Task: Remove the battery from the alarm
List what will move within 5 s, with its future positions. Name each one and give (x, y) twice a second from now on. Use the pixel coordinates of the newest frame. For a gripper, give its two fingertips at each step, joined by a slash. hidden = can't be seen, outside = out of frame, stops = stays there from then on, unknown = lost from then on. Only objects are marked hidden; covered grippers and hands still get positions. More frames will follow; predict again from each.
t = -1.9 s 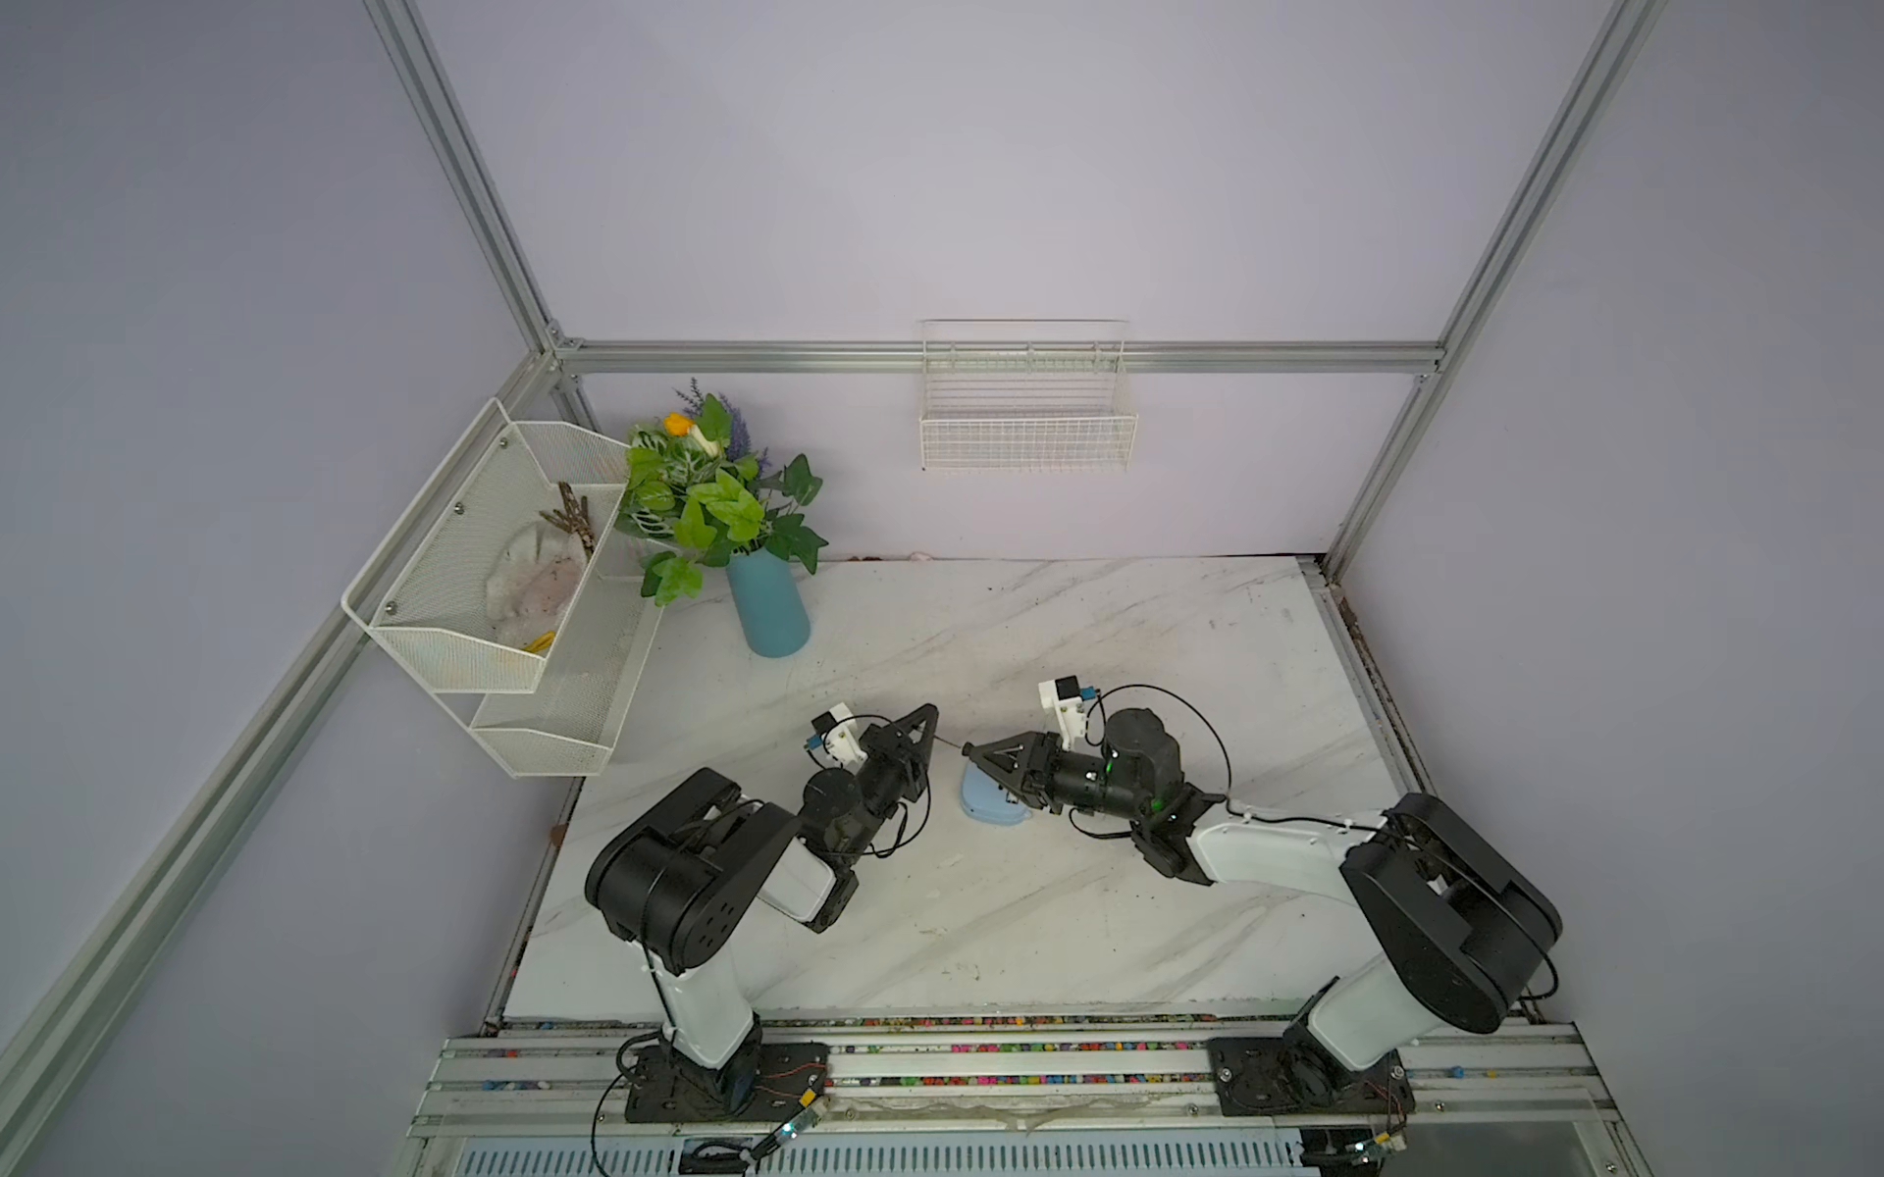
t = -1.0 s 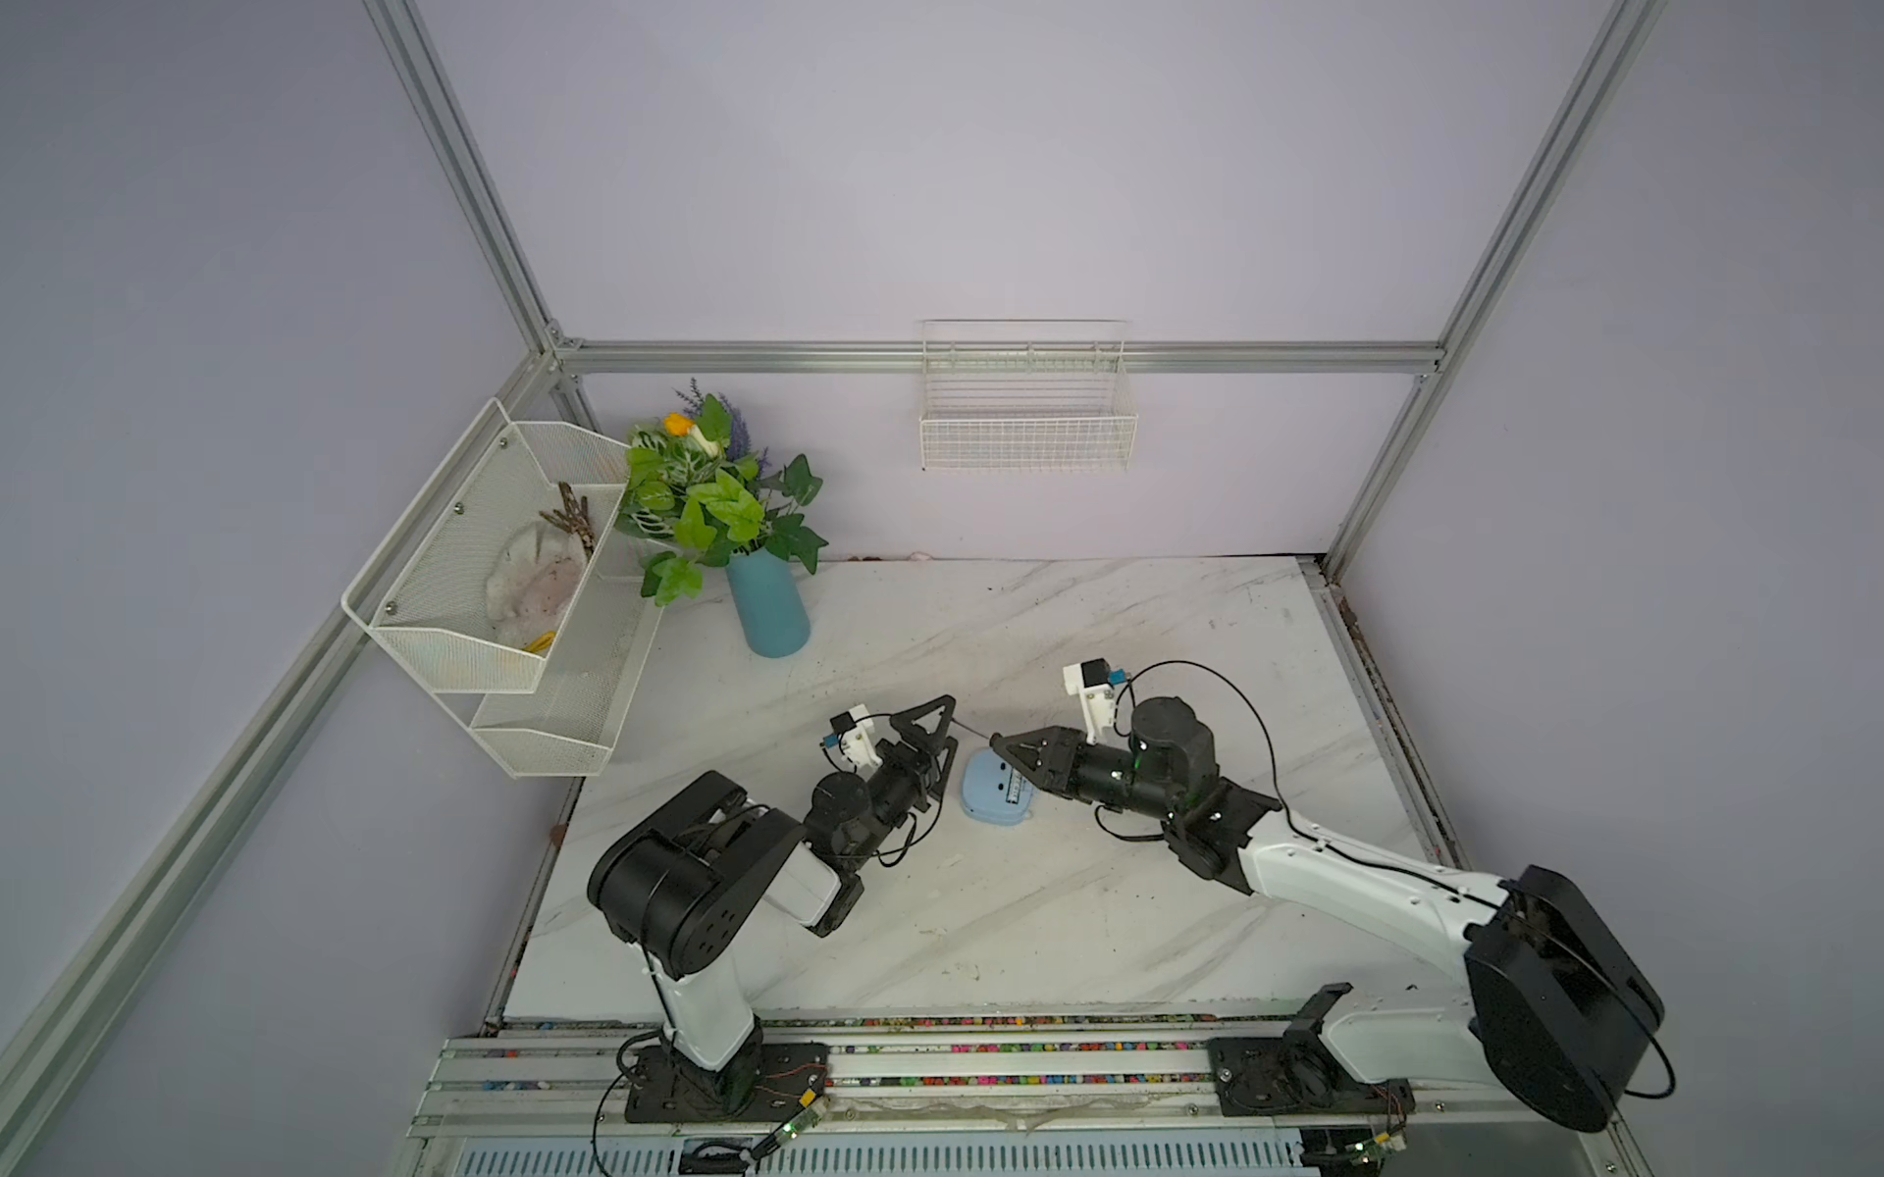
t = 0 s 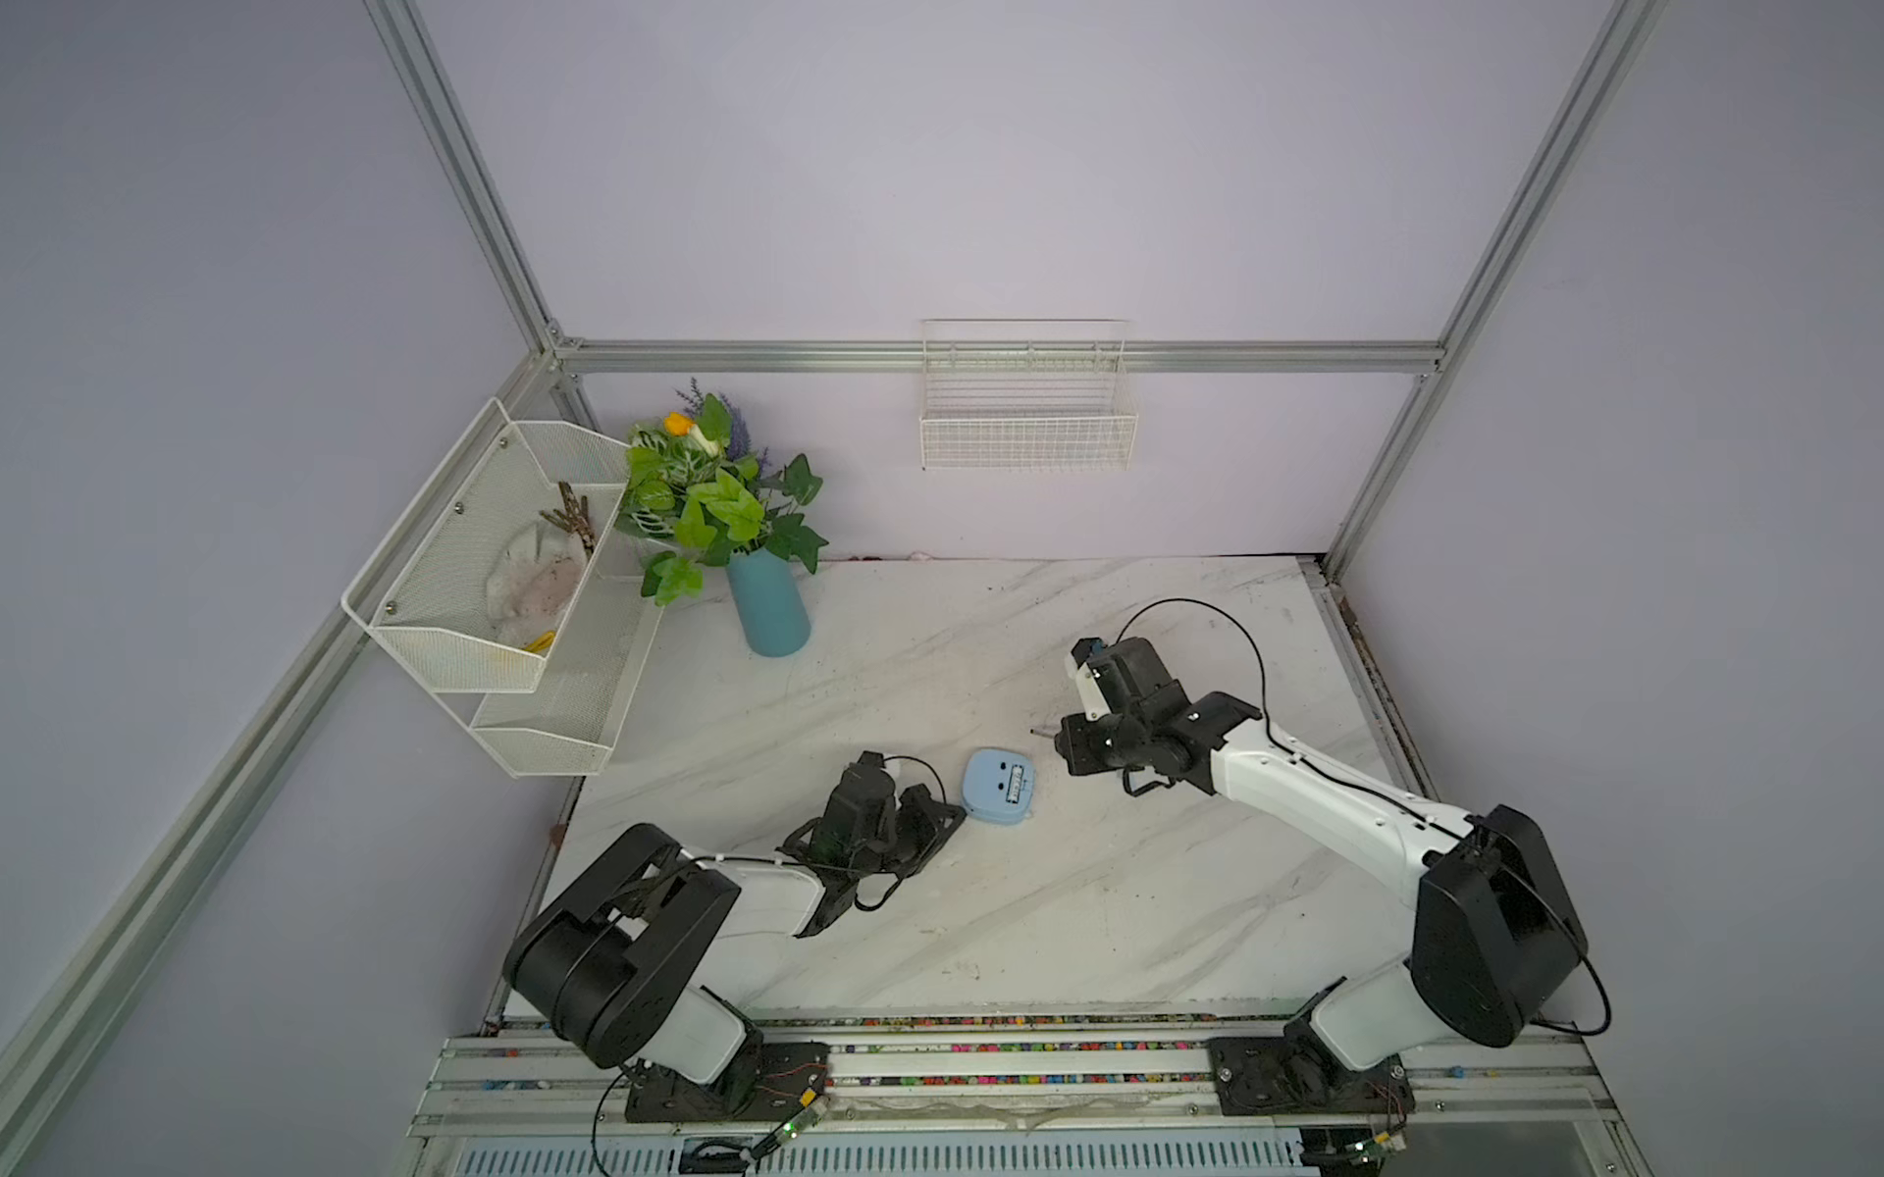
robot's left gripper: (963, 814)/(964, 813) (983, 820)/(984, 819) (976, 808)/(976, 807) (968, 804)/(968, 803) (969, 802)/(969, 801) (970, 795)/(970, 795) (935, 771)/(969, 738) (932, 774)/(971, 746) (937, 784)/(977, 757) (955, 772)/(988, 749) (958, 776)/(991, 754)

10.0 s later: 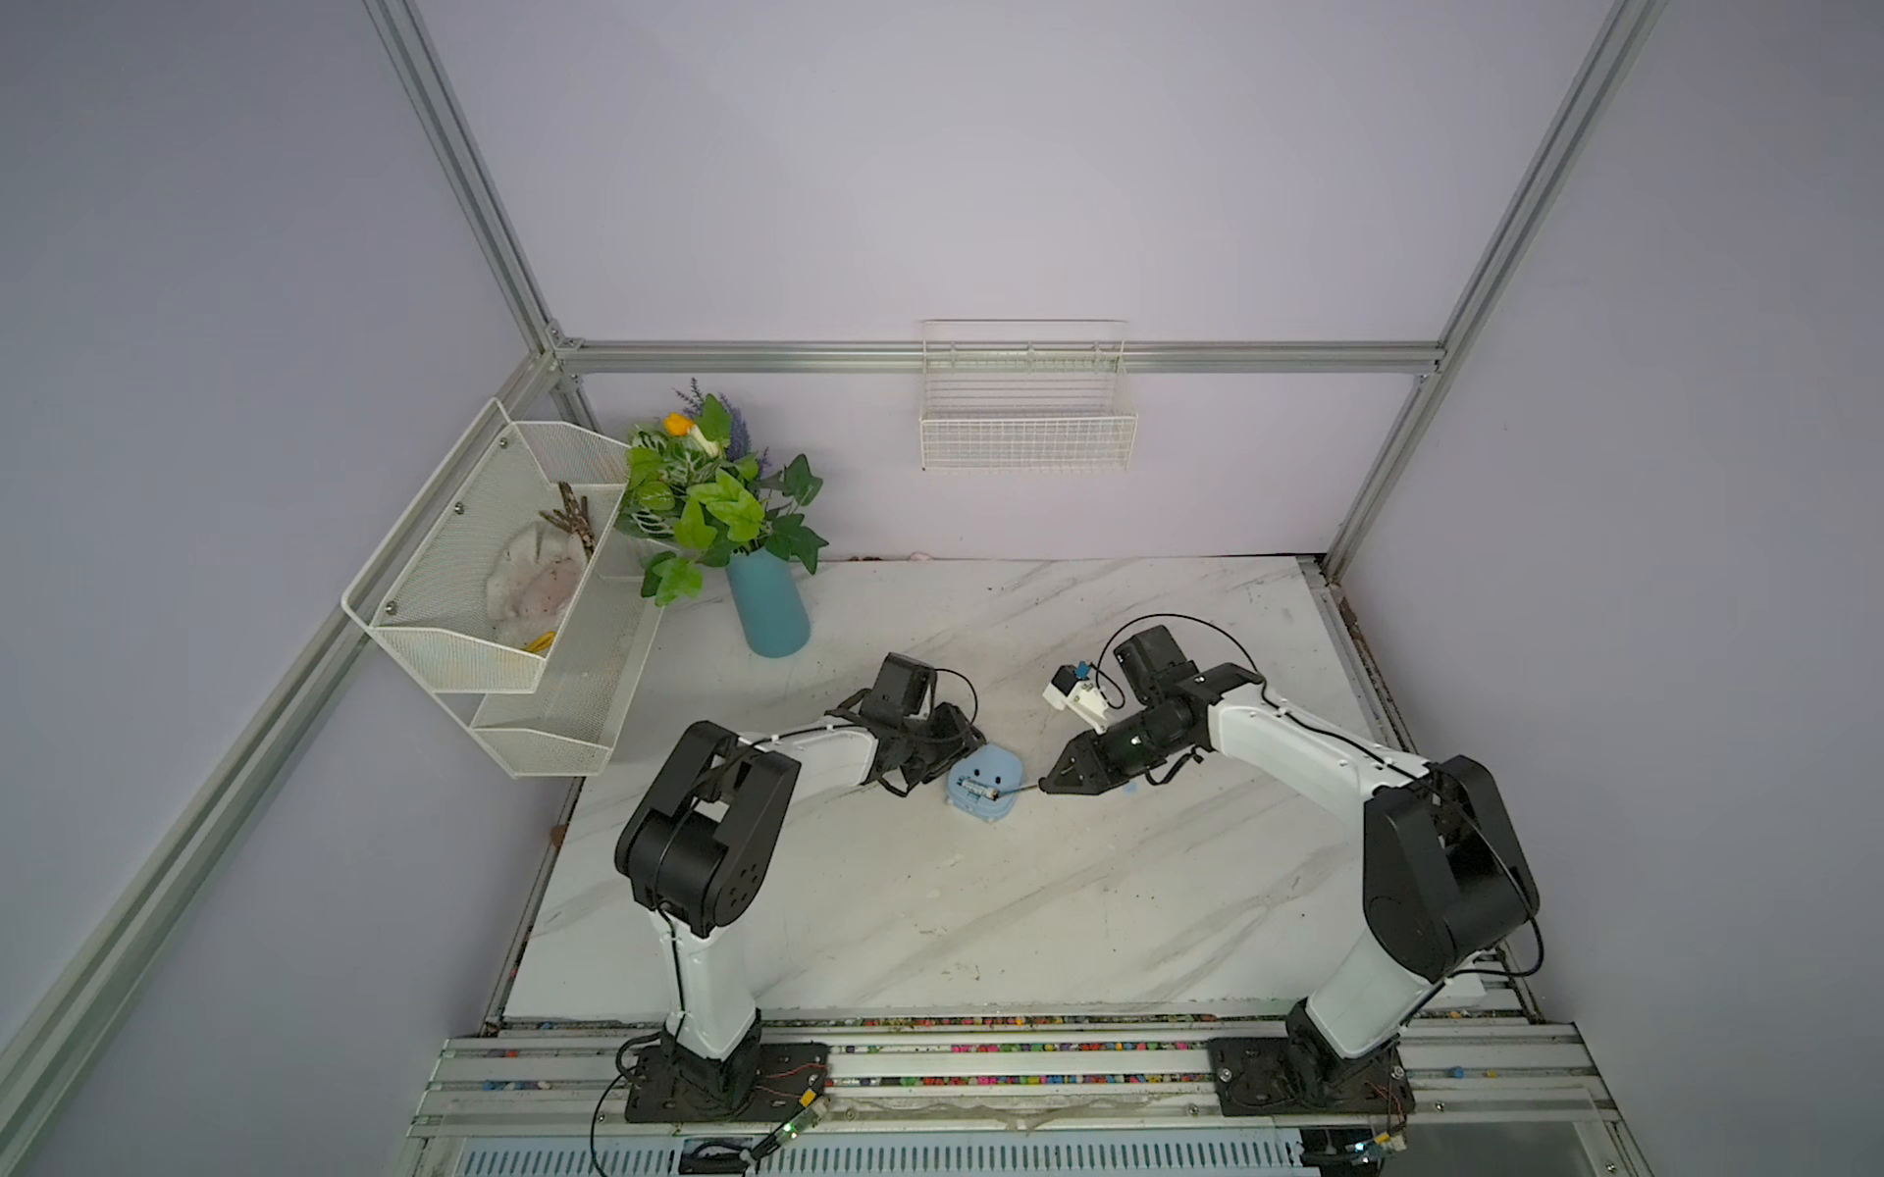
black and yellow screwdriver: (1048, 783) (1054, 768) (1091, 759) (1105, 770) (1077, 786) (1069, 786) hidden hidden hidden hidden hidden
robot's right gripper: (1045, 788)/(1053, 785) (1051, 771)/(1059, 768) (1095, 736)/(1107, 733) (1096, 757)/(1109, 753) (1057, 807)/(1069, 801) (1047, 787)/(1059, 782) (1081, 767)/(1095, 762) (1078, 775)/(1091, 770) (1069, 774)/(1083, 771) (1068, 797)/(1087, 793) (1059, 801)/(1091, 796)

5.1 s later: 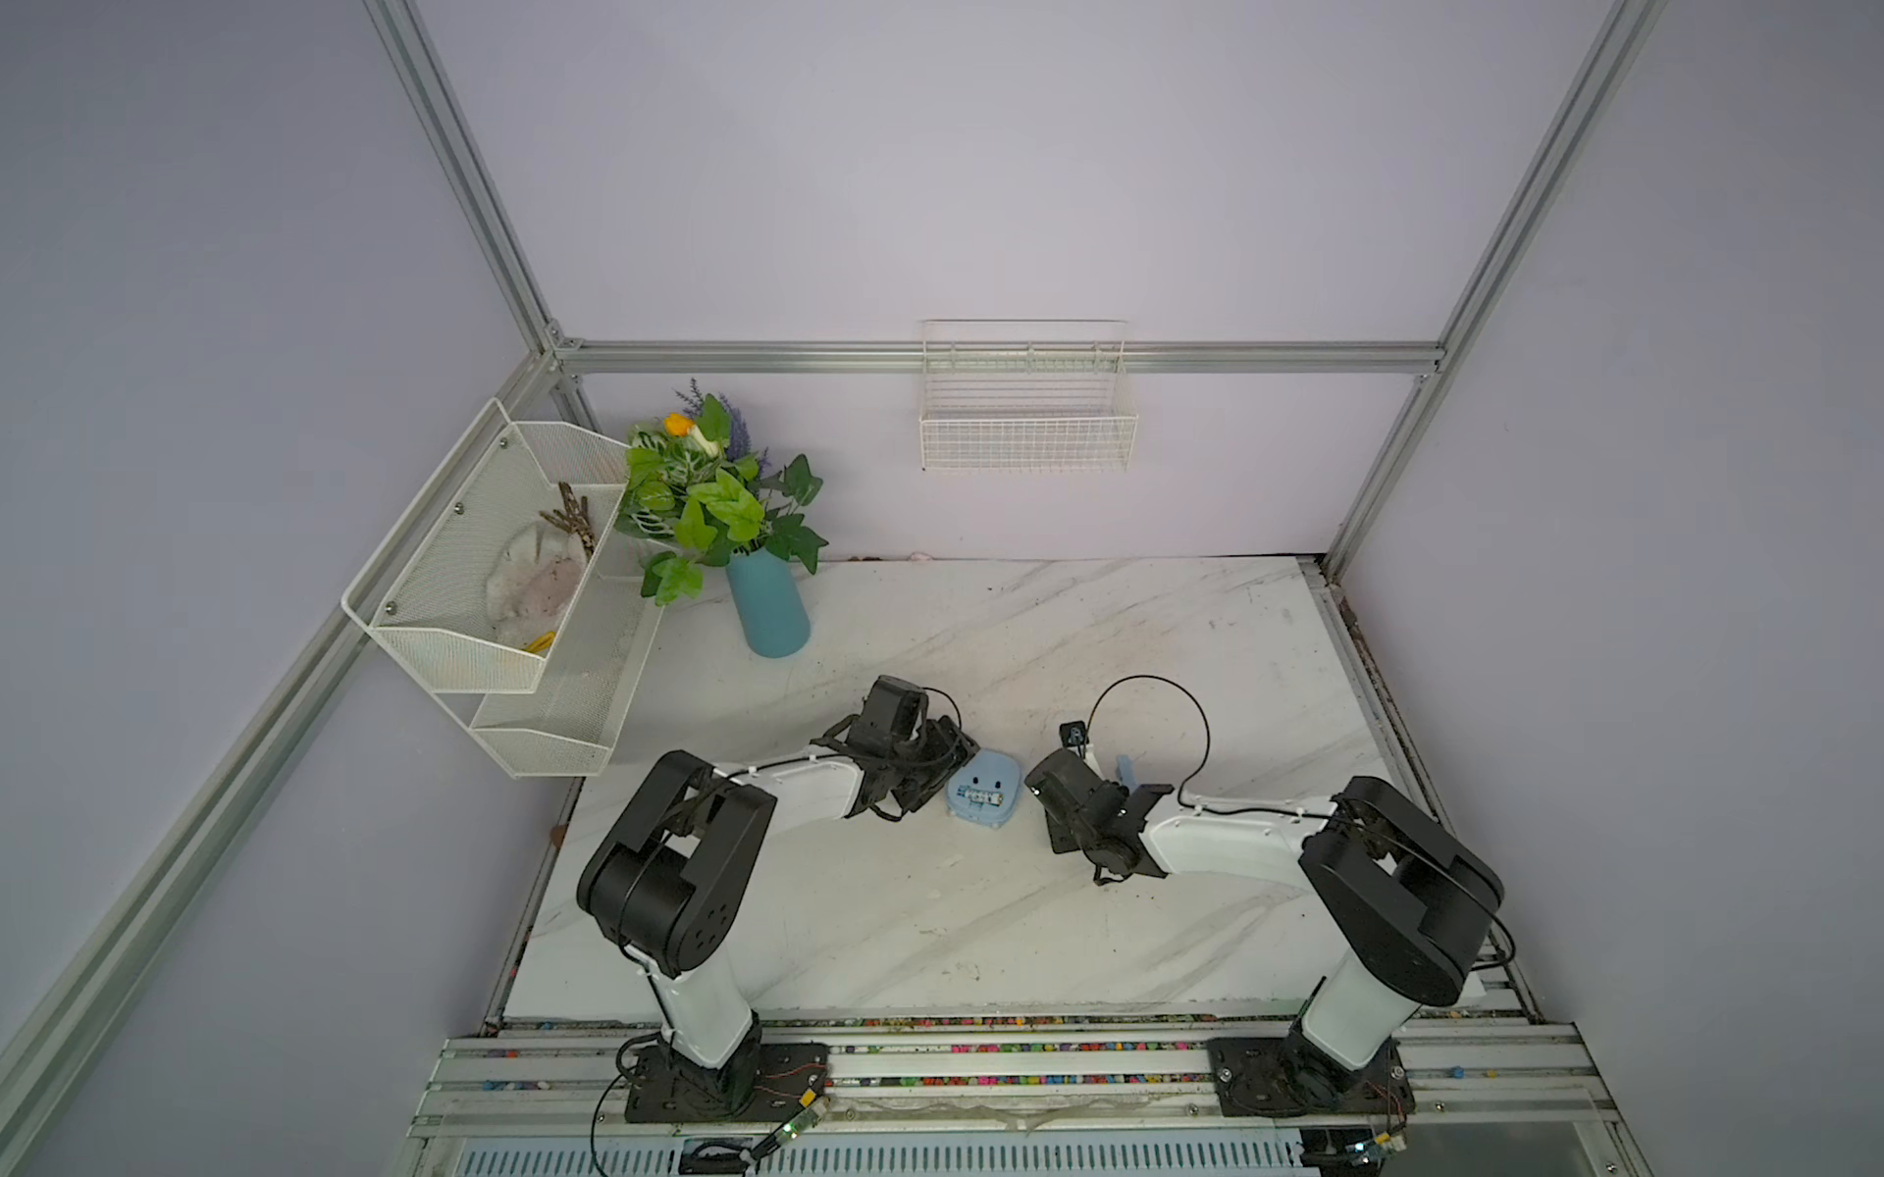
robot's left gripper: (943, 780)/(977, 747) (943, 776)/(975, 744) (939, 785)/(967, 756) (940, 797)/(968, 769) (942, 805)/(970, 777) stops
robot's right gripper: (1062, 807)/(1096, 801) (1052, 804)/(1054, 804) (1024, 816)/(1026, 816) (1017, 792)/(1020, 791) (1007, 765)/(1009, 765) (1012, 748)/(1014, 748) (1024, 740)/(1026, 739) (1025, 741)/(1027, 741) (1022, 744)/(1024, 743) (1001, 752)/(1025, 733) (1010, 785)/(1022, 753)

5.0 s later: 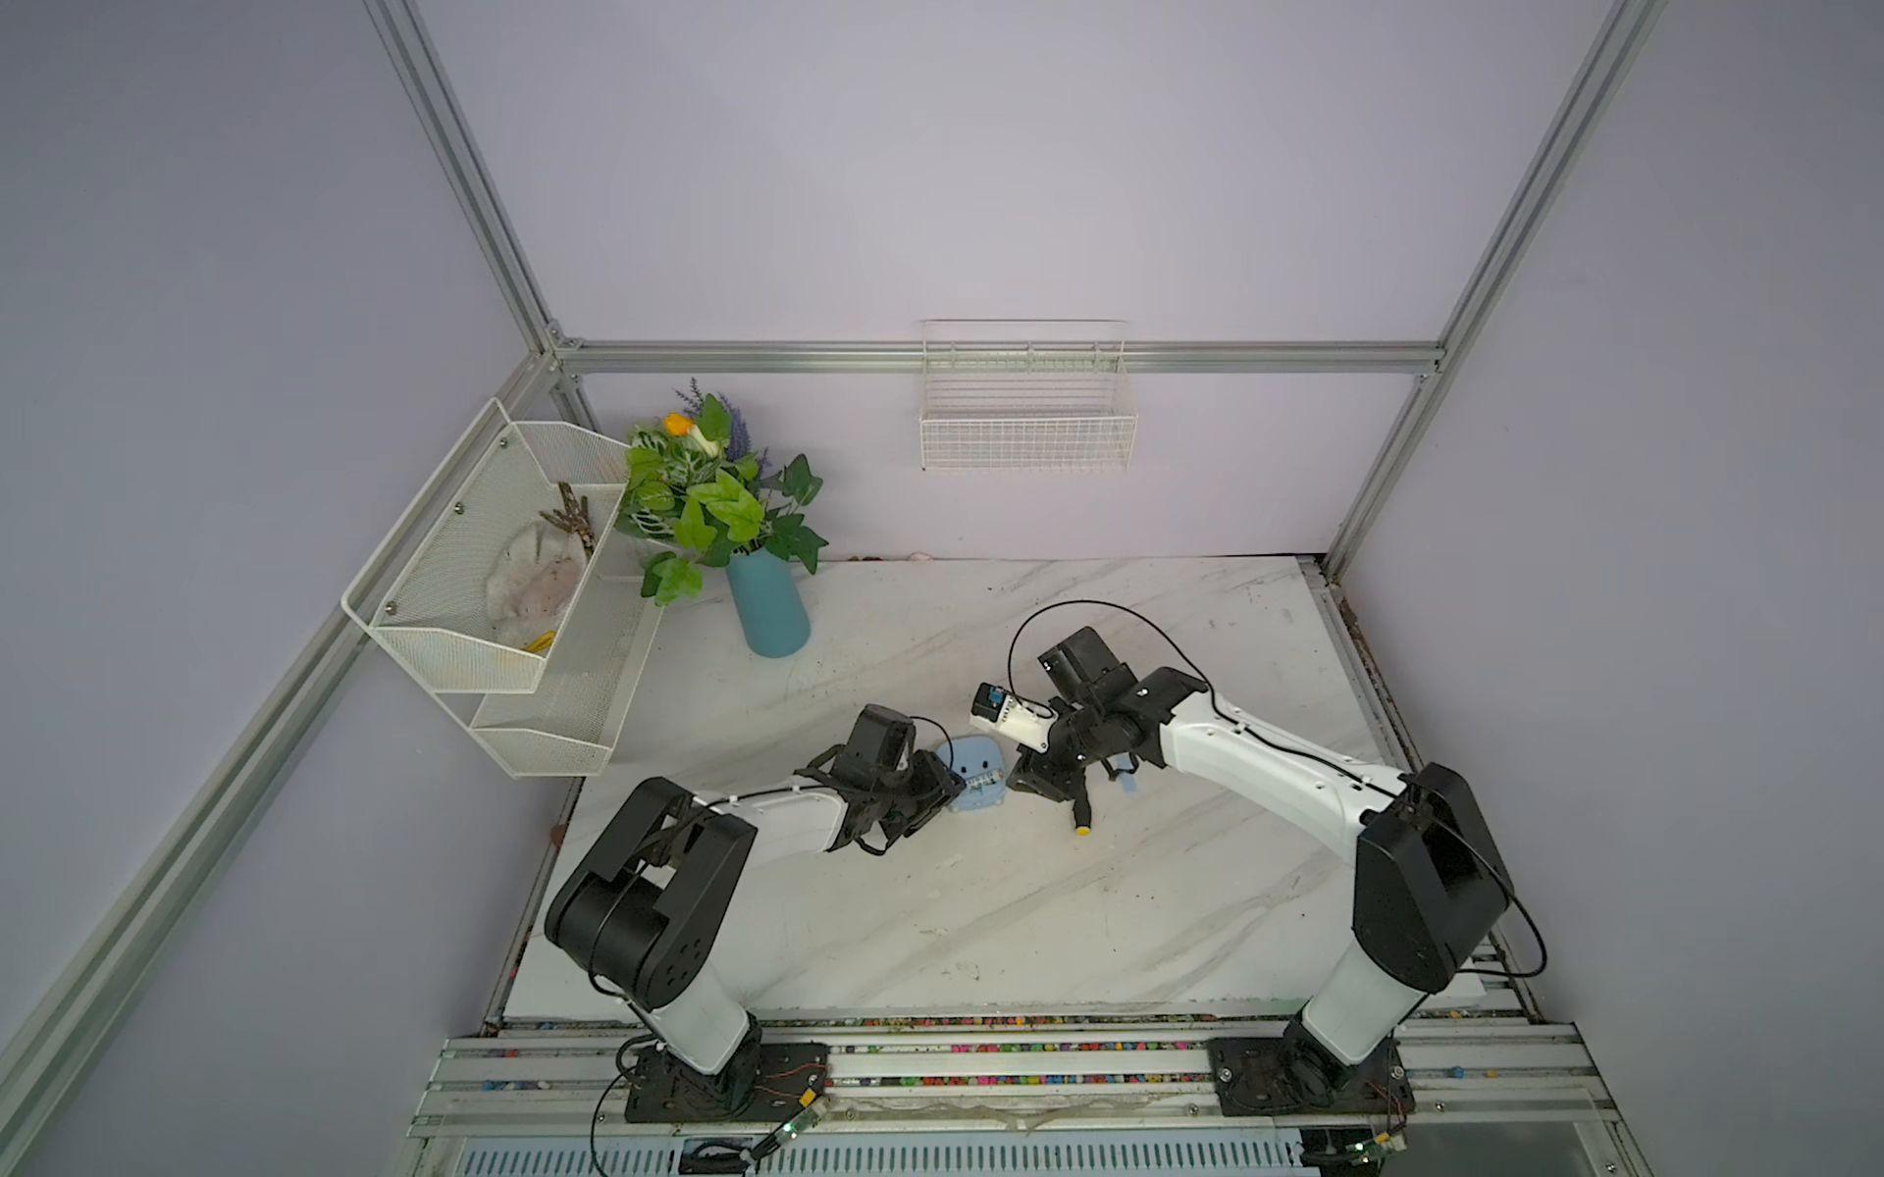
robot's right gripper: (1010, 786)/(1021, 753) (996, 784)/(1004, 752) (993, 797)/(999, 768) (989, 793)/(994, 768) (991, 787)/(994, 771) (995, 786)/(998, 775) (1002, 764)/(1005, 753) (1085, 724)/(1096, 719) (1158, 742)/(1170, 742) (1156, 758)/(1168, 759) (1156, 765)/(1174, 767)

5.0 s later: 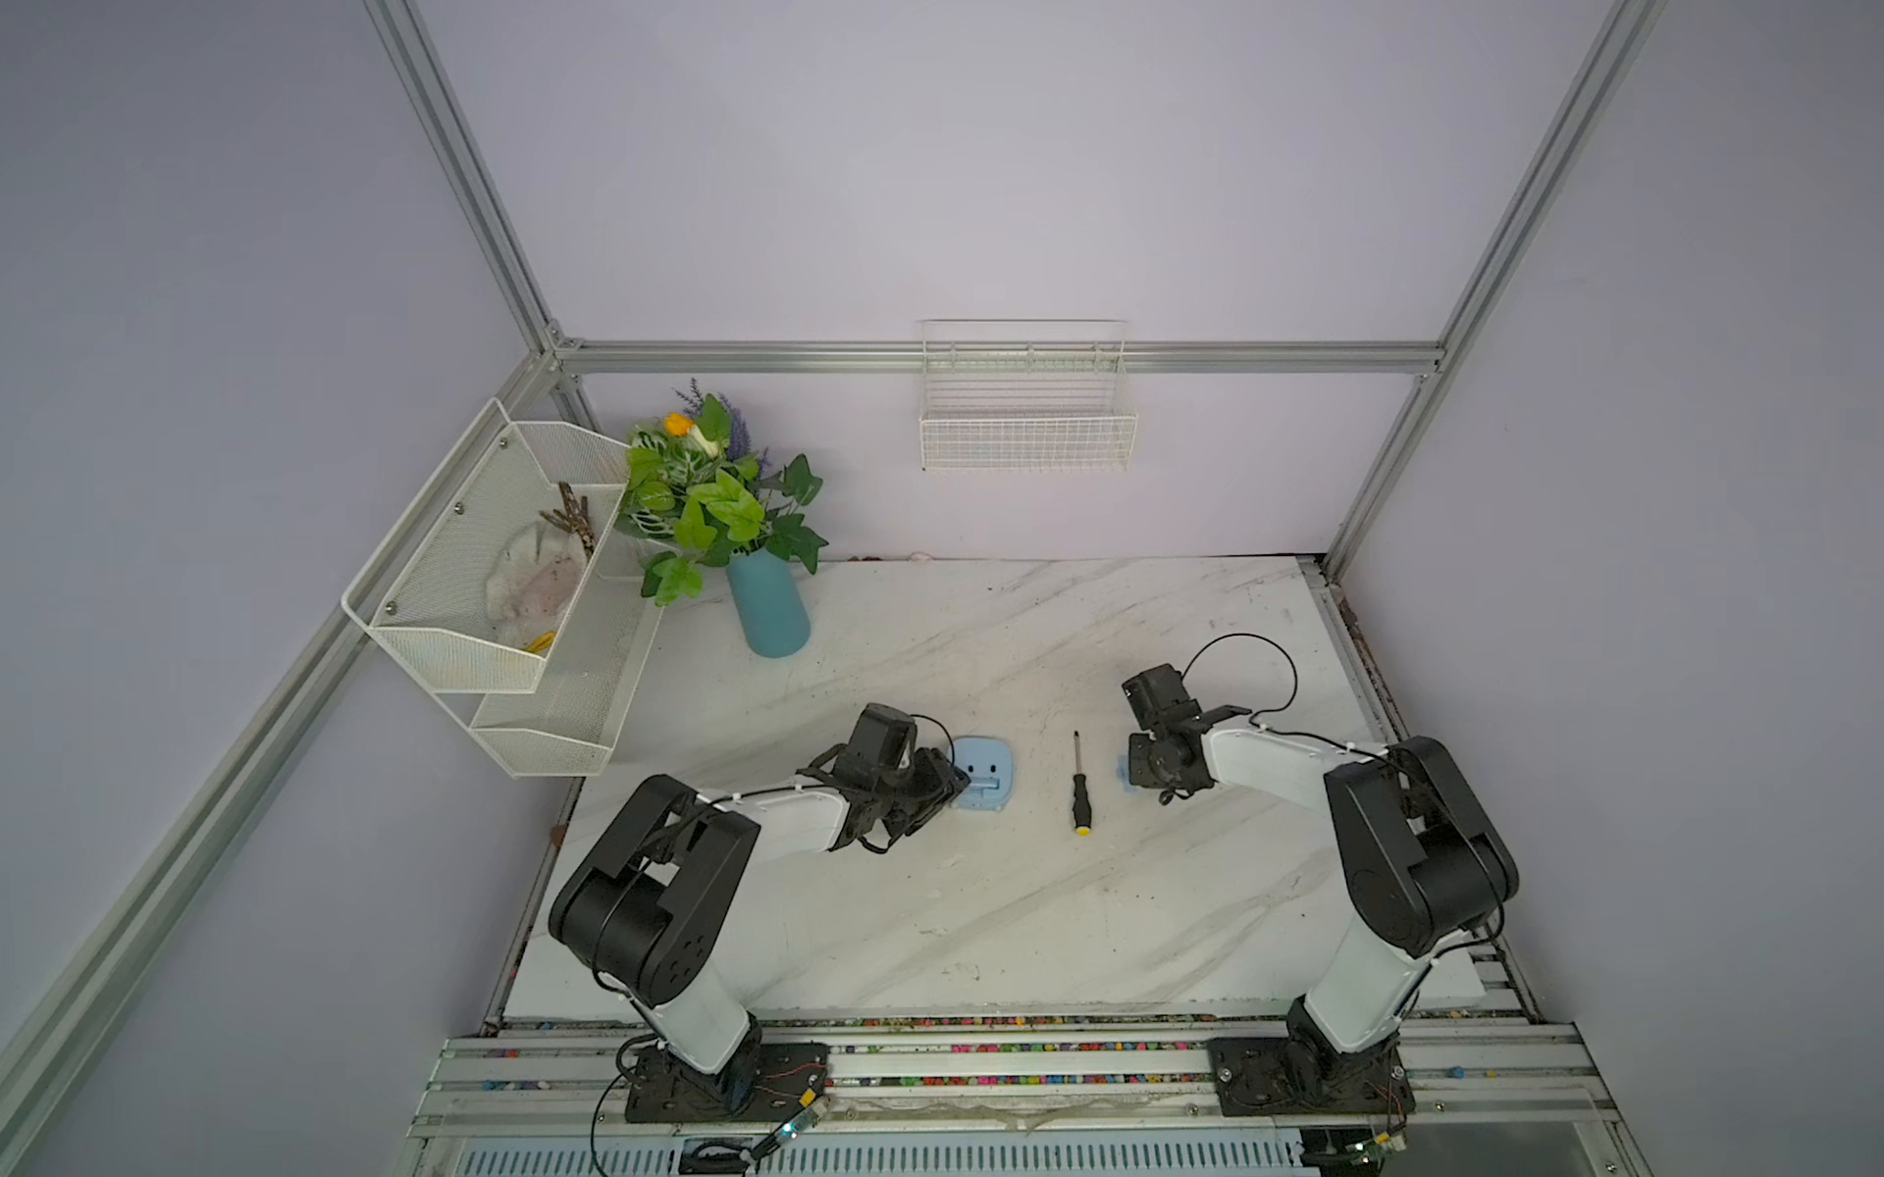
robot's left gripper: (941, 804)/(968, 781) (942, 804)/(972, 778) (943, 807)/(970, 783) (956, 812)/(983, 789) (908, 785)/(939, 758) (928, 730)/(957, 704) (945, 725)/(970, 704) (944, 757)/(969, 737) (945, 775)/(969, 755) (949, 788)/(973, 768) (929, 801)/(967, 770)
robot's right gripper: (1156, 765)/(1174, 767) (1115, 740)/(1122, 740) (1025, 825)/(1027, 824) (998, 809)/(1000, 808) (994, 821)/(1007, 819) (988, 811)/(1001, 810) (987, 808)/(1000, 807) (997, 797)/(1011, 796) (1012, 779)/(1026, 778) (1015, 769)/(1029, 767) (1069, 708)/(1089, 707)

